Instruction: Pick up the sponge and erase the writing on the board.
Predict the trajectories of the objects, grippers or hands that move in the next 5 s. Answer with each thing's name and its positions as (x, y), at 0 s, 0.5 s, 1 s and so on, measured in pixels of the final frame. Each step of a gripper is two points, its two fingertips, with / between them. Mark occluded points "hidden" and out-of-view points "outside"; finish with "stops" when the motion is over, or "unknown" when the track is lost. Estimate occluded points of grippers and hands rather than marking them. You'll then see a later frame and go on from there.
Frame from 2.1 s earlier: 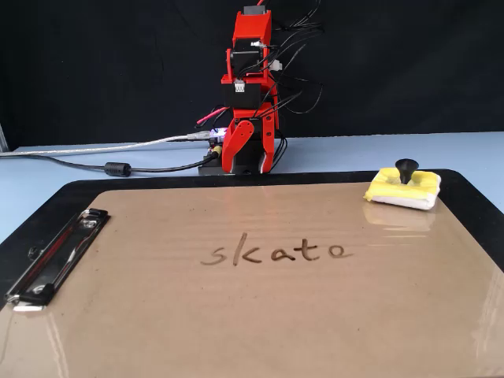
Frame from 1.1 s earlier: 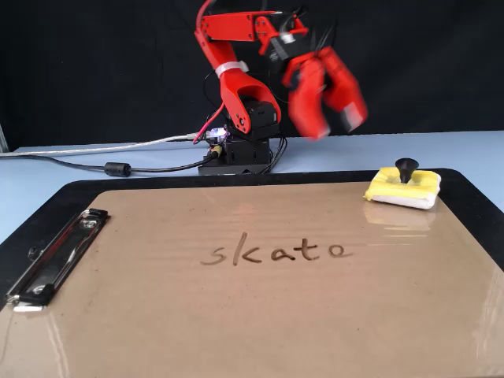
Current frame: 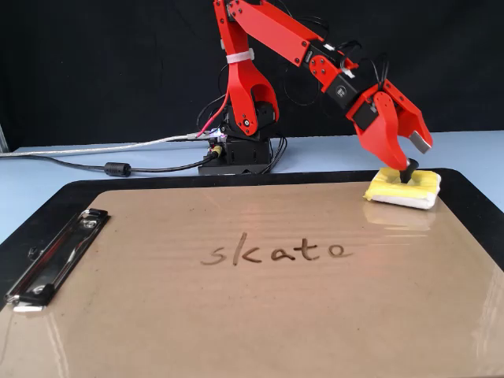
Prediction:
yellow and white sponge with black knob: (404, 187) (404, 187) (404, 187) (403, 187) (396, 189) (358, 204) (319, 218) (246, 223) (219, 236) (215, 258) (188, 236)
red robot gripper: (403, 169)/(427, 149) (409, 185)/(429, 169) (411, 193)/(430, 180) (402, 189)/(416, 176) (401, 189)/(411, 178) (356, 202)/(373, 194) (312, 214)/(334, 210) (227, 220)/(260, 222) (200, 232)/(232, 236) (194, 253)/(228, 256) (169, 234)/(199, 240)

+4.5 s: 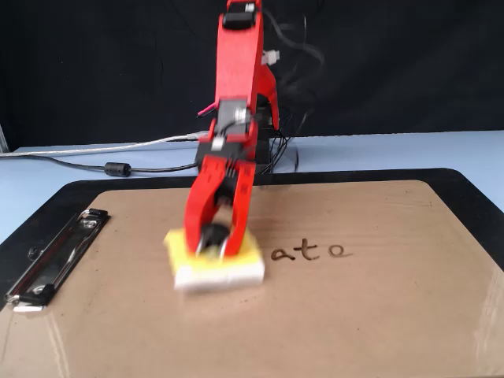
yellow and white sponge with black knob: (215, 258) (188, 236) (217, 221) (229, 217) (206, 246) (198, 248) (216, 241) (251, 230) (285, 219) (300, 218) (313, 227)
red robot gripper: (194, 253)/(228, 256) (169, 234)/(199, 240) (200, 228)/(220, 232) (215, 223)/(234, 225) (185, 250)/(206, 252) (177, 250)/(198, 254) (198, 244)/(218, 247) (238, 235)/(258, 236) (279, 225)/(297, 224) (296, 222)/(315, 219) (311, 231)/(329, 228)

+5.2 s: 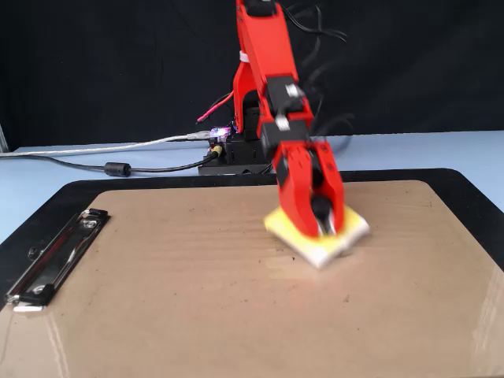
yellow and white sponge with black knob: (317, 232) (366, 265) (379, 258) (311, 224) (313, 257) (303, 265) (291, 249) (310, 240) (329, 231) (354, 214) (383, 190)
red robot gripper: (317, 236)/(335, 233) (373, 272)/(393, 266) (391, 265)/(410, 258) (314, 230)/(333, 226) (315, 262)/(336, 260) (306, 272)/(326, 269) (291, 257)/(311, 254) (311, 246)/(330, 243) (331, 236)/(350, 231) (361, 219)/(377, 212) (396, 197)/(409, 187)

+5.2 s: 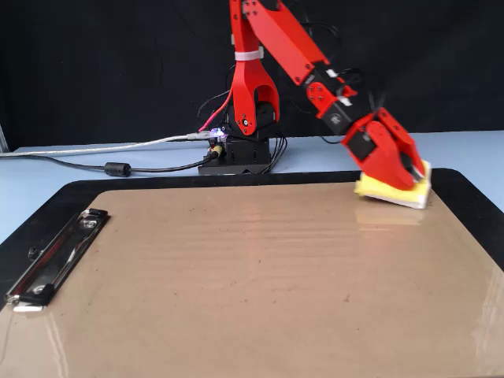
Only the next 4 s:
red robot gripper: (410, 188)/(422, 177) (412, 187)/(423, 176) (418, 191)/(431, 178) (415, 192)/(436, 175) (398, 164)/(428, 147) (276, 129)/(320, 124) (191, 160)/(231, 158) (208, 155)/(247, 154) (224, 150)/(263, 151)

